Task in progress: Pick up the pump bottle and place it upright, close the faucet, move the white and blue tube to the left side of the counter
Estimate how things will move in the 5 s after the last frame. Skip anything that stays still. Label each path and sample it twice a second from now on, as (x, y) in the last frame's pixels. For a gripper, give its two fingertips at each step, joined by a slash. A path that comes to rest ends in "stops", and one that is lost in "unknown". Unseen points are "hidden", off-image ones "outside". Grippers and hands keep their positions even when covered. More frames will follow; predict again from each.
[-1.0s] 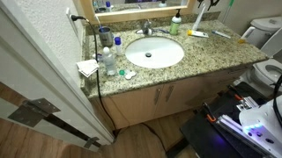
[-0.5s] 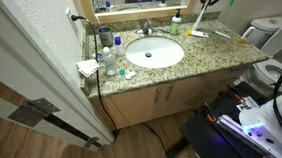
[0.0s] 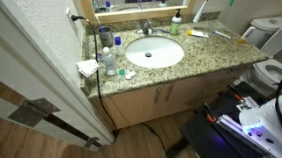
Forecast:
white and blue tube: (200, 12) hidden hidden (178, 2) (172, 6) (155, 17) (148, 22) (136, 34) (132, 42) (130, 47) (125, 46)
gripper: (207, 0)/(207, 0) outside outside outside outside (158, 1)/(157, 1) (150, 9)/(149, 9) (135, 22)/(134, 22) (132, 29)/(132, 30) (130, 37)/(130, 38) (125, 35)/(125, 36)

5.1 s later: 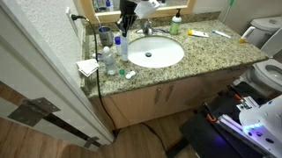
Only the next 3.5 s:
gripper: (125, 35)/(124, 36) (123, 37)/(123, 37) (124, 37)/(123, 37) (125, 38)/(125, 38) (126, 37)/(125, 38) (126, 37)/(125, 38) (126, 36)/(122, 40) (128, 33)/(119, 40)

